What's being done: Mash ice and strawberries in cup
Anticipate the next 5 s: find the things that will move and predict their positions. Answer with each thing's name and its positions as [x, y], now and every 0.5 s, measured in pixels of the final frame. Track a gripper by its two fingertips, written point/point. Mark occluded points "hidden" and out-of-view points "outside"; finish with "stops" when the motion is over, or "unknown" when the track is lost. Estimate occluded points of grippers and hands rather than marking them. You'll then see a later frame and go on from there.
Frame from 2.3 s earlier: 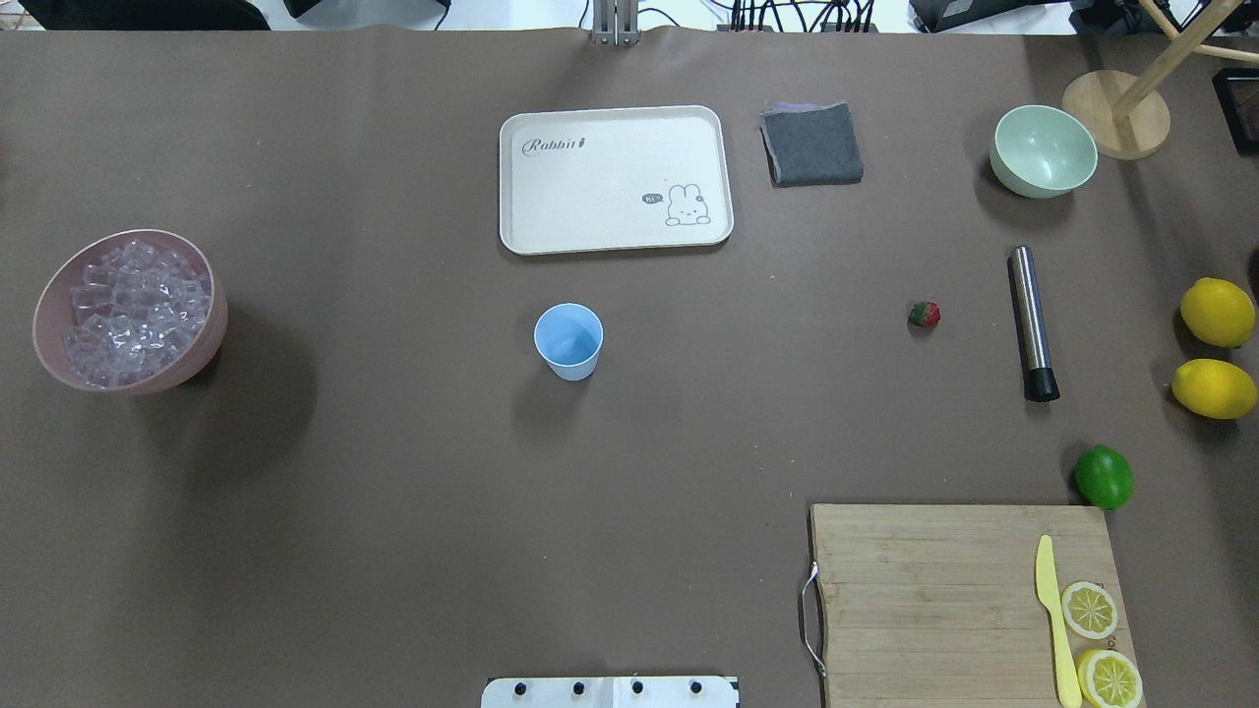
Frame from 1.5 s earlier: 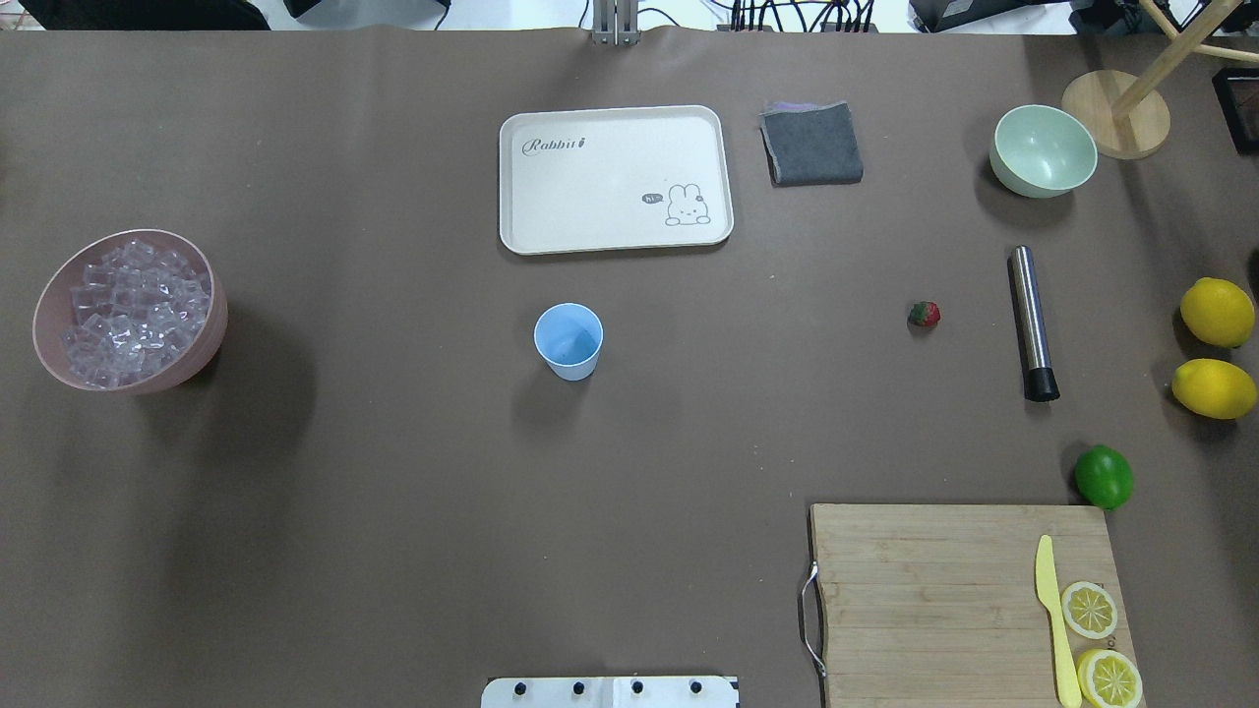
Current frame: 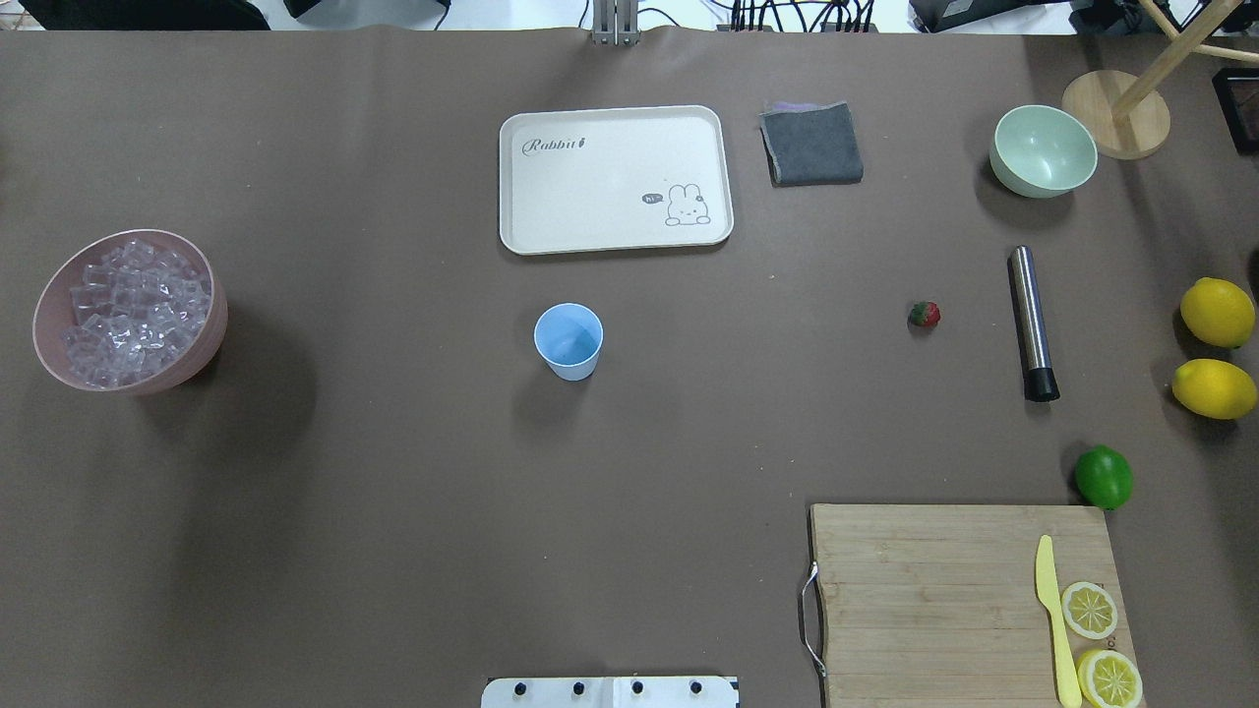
robot's left gripper: outside outside outside outside outside/[65, 213] [70, 252]/[140, 271] [119, 285]/[175, 304] [131, 295]/[182, 316] [139, 292]/[188, 314] [150, 292]/[197, 314] [147, 298]/[195, 320]

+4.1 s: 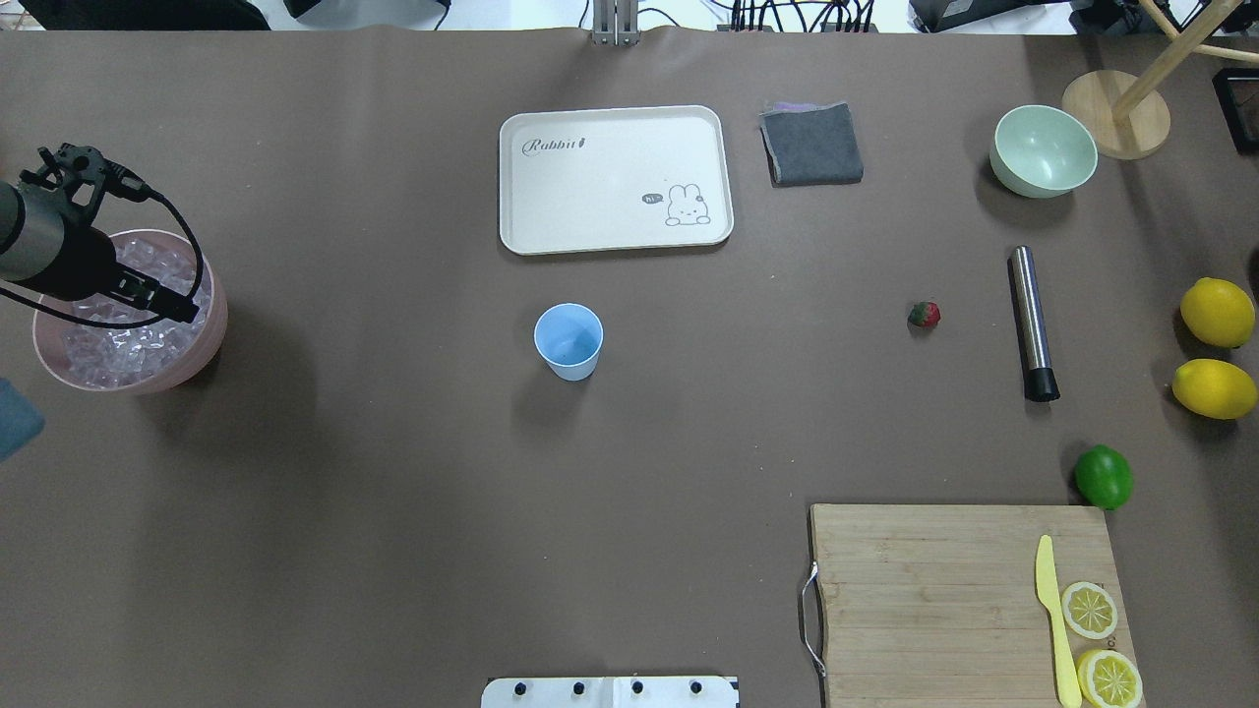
clear ice cube: [181, 328] [181, 328] [181, 328] [181, 330] [178, 330] [174, 326] [167, 290] [159, 245] [323, 236] [490, 293] [560, 338]
robot's left gripper: [143, 290]/[192, 313] [150, 294]/[197, 316] [147, 299]/[194, 321] [143, 304]/[190, 326] [149, 307]/[189, 326] [160, 312]/[182, 322] [133, 294]/[156, 304] [132, 236]/[157, 242] [311, 218]/[335, 217] [485, 289]/[509, 287] [547, 335]/[571, 334]

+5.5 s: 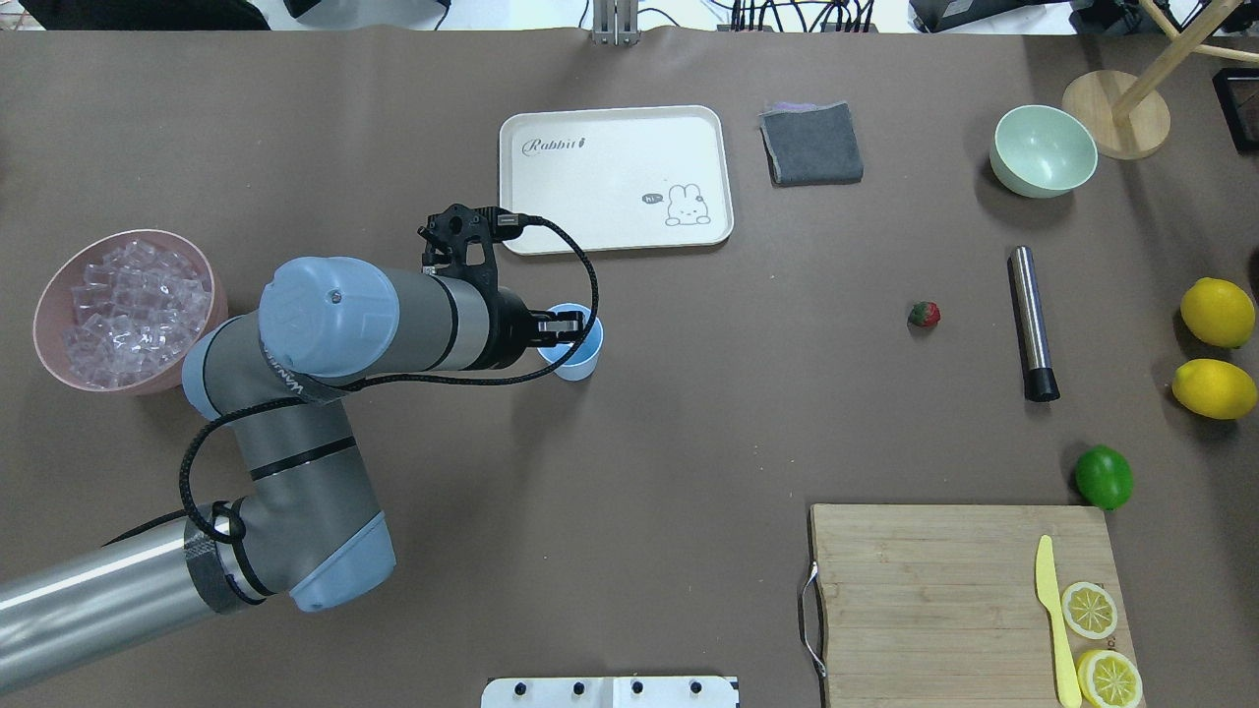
robot's left gripper: [557, 331]/[581, 330] [554, 323]/[578, 322] [535, 324]/[589, 322] [487, 273]/[555, 269] [292, 200]/[366, 204] [115, 246]/[191, 267] [63, 277]/[136, 300] [64, 285]/[138, 303] [76, 317]/[151, 326] [95, 335]/[165, 344] [96, 340]/[165, 349]

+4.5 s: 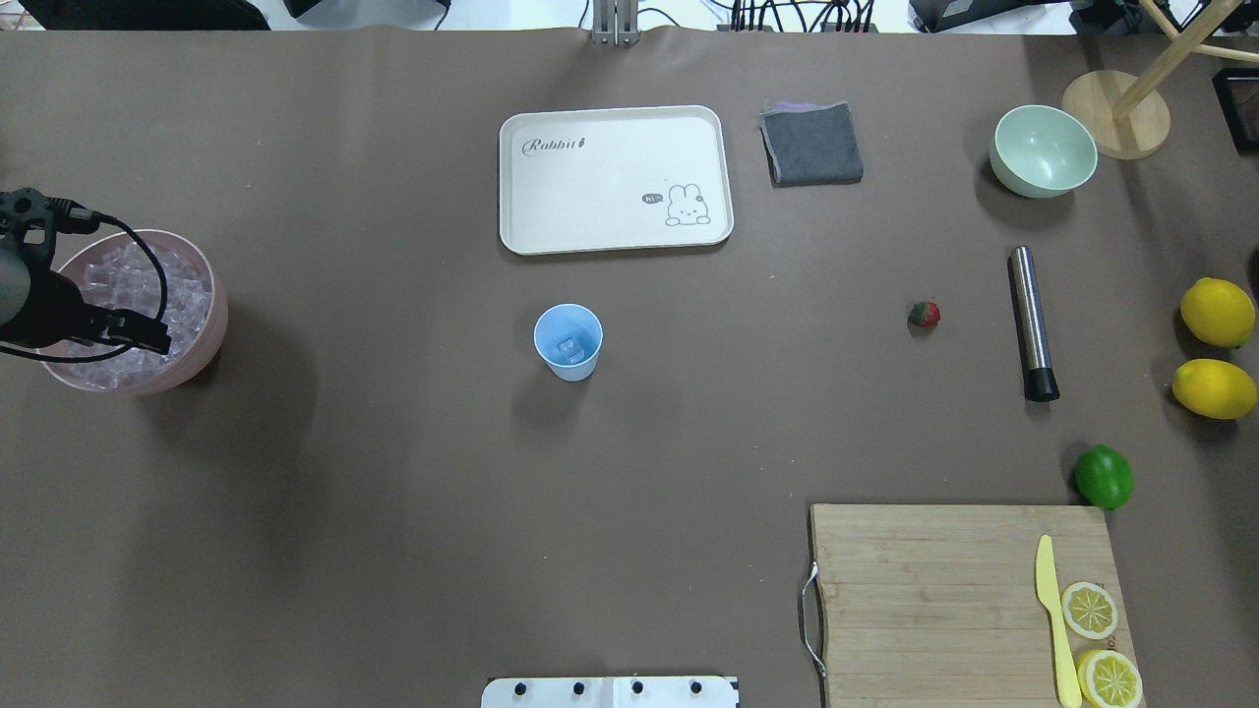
clear ice cube: [157, 354] [157, 354] [157, 354] [157, 354] [159, 356] [154, 358] [145, 353] [137, 344] [92, 276] [187, 185] [430, 231]
robot's left gripper: [95, 336]/[165, 345] [96, 341]/[166, 350] [98, 344]/[166, 354] [100, 347]/[168, 357] [105, 350]/[173, 361] [110, 350]/[164, 359] [125, 352]/[150, 356] [122, 341]/[147, 345] [71, 267]/[98, 270] [166, 177]/[190, 173] [436, 226]/[459, 218]

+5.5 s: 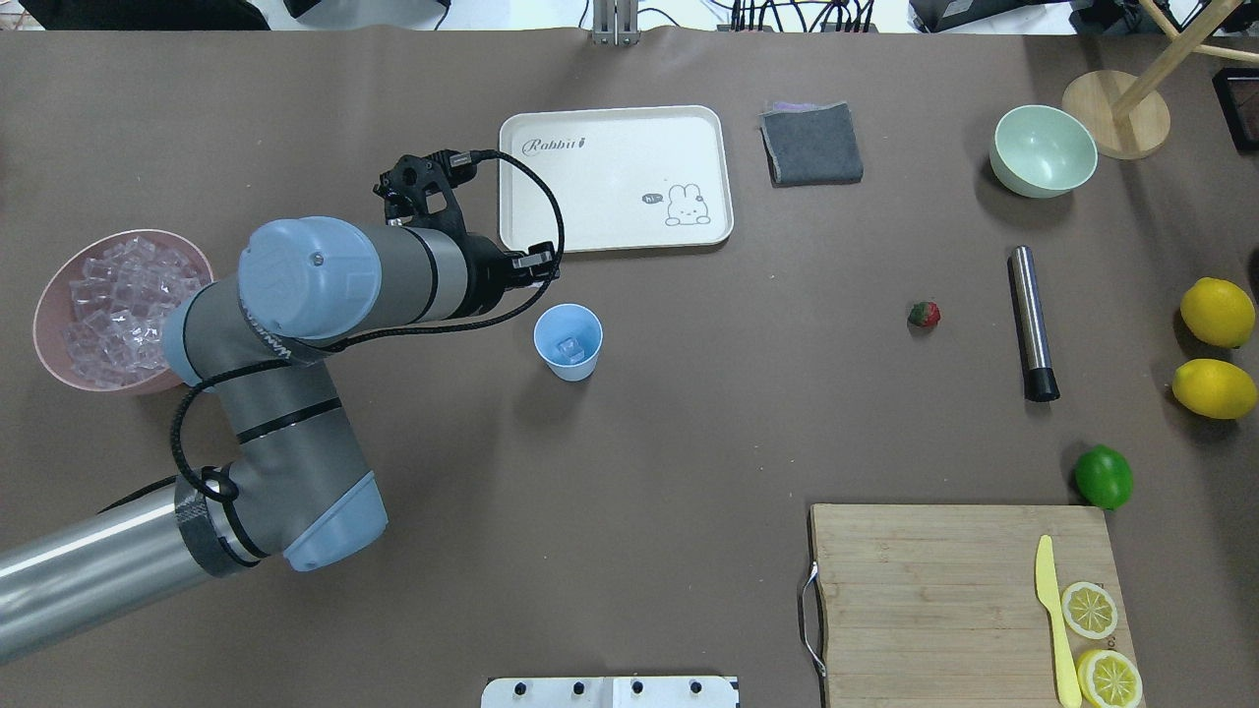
clear ice cube: [543, 273] [561, 300] [564, 316] [565, 330] [566, 344] stops
robot's left gripper: [532, 276]/[554, 270] [549, 300]/[571, 294] [556, 311]/[579, 306] [524, 315]/[585, 301] [441, 260]/[515, 247] [229, 212]/[308, 216] [89, 238]/[171, 246] [90, 244]/[163, 272] [104, 251]/[161, 297] [109, 267]/[157, 316] [101, 276]/[145, 325]

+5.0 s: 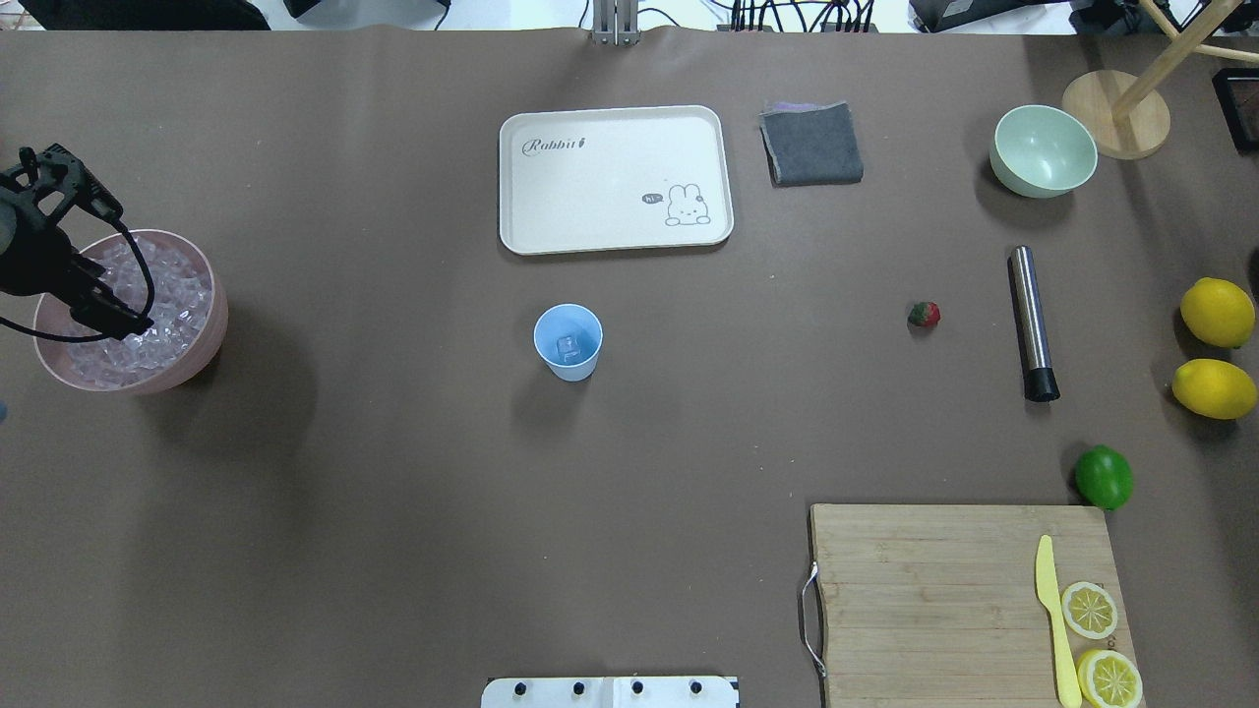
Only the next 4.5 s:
robot's left gripper: [100, 275]/[145, 325] [110, 279]/[154, 327] [123, 273]/[166, 321] [126, 274]/[169, 321] [126, 280]/[168, 327] [138, 292]/[178, 340] [138, 295]/[178, 343] [139, 297]/[177, 344] [157, 314]/[180, 343] [159, 316]/[171, 331]

